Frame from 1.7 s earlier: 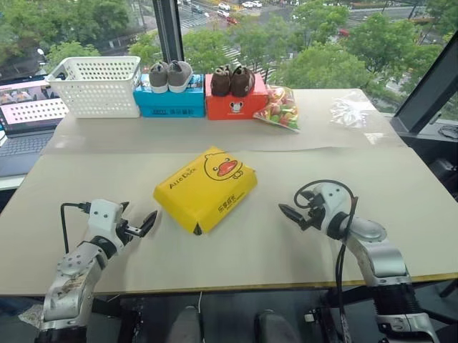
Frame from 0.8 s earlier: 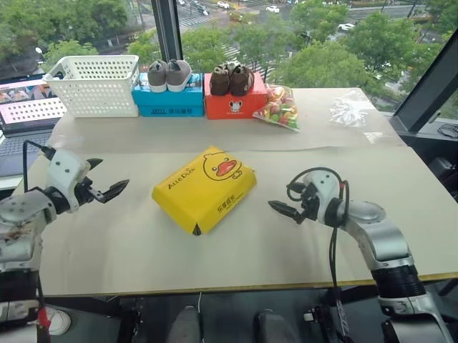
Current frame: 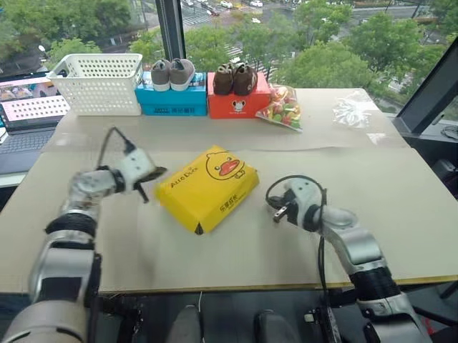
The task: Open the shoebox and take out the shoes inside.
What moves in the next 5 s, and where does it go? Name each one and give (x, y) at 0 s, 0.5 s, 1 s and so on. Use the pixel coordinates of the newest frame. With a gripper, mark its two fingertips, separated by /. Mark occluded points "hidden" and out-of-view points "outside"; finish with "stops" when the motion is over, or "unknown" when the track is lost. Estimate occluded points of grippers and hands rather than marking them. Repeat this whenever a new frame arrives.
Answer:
yellow duck shoebox: (205, 190) (223, 212) (241, 234) (246, 240) (246, 240) (246, 240) (246, 240) (246, 237) (237, 225) (225, 230) (213, 238)
left gripper: (162, 169)/(167, 169) (180, 202)/(185, 203) (198, 234)/(203, 236) (188, 223)/(193, 225) (158, 185)/(163, 186) (135, 161)/(141, 171) (125, 161)/(133, 198) (118, 135)/(119, 180) (96, 124)/(95, 177) (106, 127)/(104, 179) (128, 139)/(127, 186)
right gripper: (266, 199)/(270, 197) (267, 204)/(271, 202) (268, 208)/(272, 206) (274, 202)/(278, 199) (284, 187)/(288, 185) (293, 187)/(296, 185) (294, 214)/(297, 211) (270, 212)/(270, 208) (226, 187)/(226, 183) (227, 196)/(224, 182) (248, 216)/(242, 189)

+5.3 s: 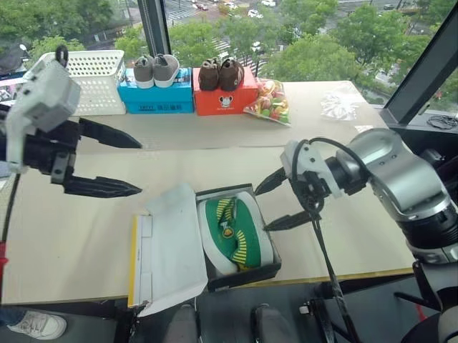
yellow duck shoebox: (205, 244) (205, 244) (205, 244) (202, 241) (193, 233) (183, 212) (190, 191) stops
green shoe with white sole: (252, 232) (252, 232) (252, 232) (247, 227) (236, 216) (220, 197) (204, 183) (266, 136) (292, 156) (317, 176) (338, 191)
green shoe with white sole: (219, 234) (219, 234) (219, 234) (218, 231) (209, 221) (200, 202) (212, 188) stops
left gripper: (142, 146)/(142, 191) (141, 151)/(143, 193) (136, 153)/(141, 196) (130, 154)/(136, 198) (131, 153)/(138, 198) (132, 151)/(139, 196) (137, 146)/(142, 191) (137, 144)/(142, 189) (133, 149)/(139, 191) (129, 155)/(135, 194) (117, 160)/(125, 196)
right gripper: (263, 229)/(254, 194) (255, 245)/(240, 210) (247, 262)/(226, 228) (242, 259)/(222, 235) (228, 240)/(215, 225) (213, 212)/(205, 205) (183, 170)/(182, 165) (244, 126)/(243, 122) (243, 143)/(242, 129) (242, 159)/(240, 135) (230, 184)/(225, 149)

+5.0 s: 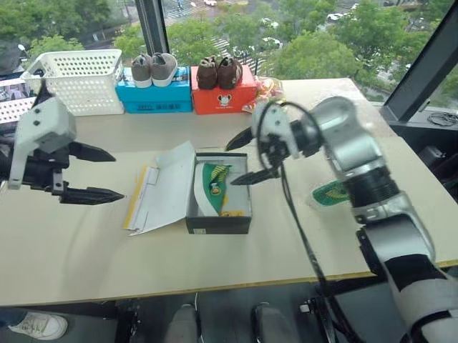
yellow duck shoebox: (190, 191) (190, 191) (190, 191) (190, 191) (185, 190) (166, 187) (170, 192) stops
green shoe with white sole: (212, 188) (212, 188) (211, 188) (210, 189) (204, 183) (188, 162) (206, 157) (247, 166) (288, 174) stops
left gripper: (117, 160)/(125, 196) (93, 159)/(108, 197) (92, 156)/(108, 193) (90, 152)/(107, 190) (93, 150)/(110, 187) (97, 146)/(114, 185) (105, 144)/(120, 183) (112, 145)/(126, 182) (120, 145)/(132, 182) (124, 150)/(141, 181) (138, 156)/(163, 169)
right gripper: (230, 184)/(225, 149) (230, 182)/(227, 155) (227, 188)/(220, 164) (224, 195)/(215, 176) (211, 178)/(207, 173) (188, 144)/(188, 140) (208, 142)/(208, 137) (251, 158)/(250, 152) (294, 174)/(291, 166) (291, 158)/(297, 138) (288, 189)/(281, 179)

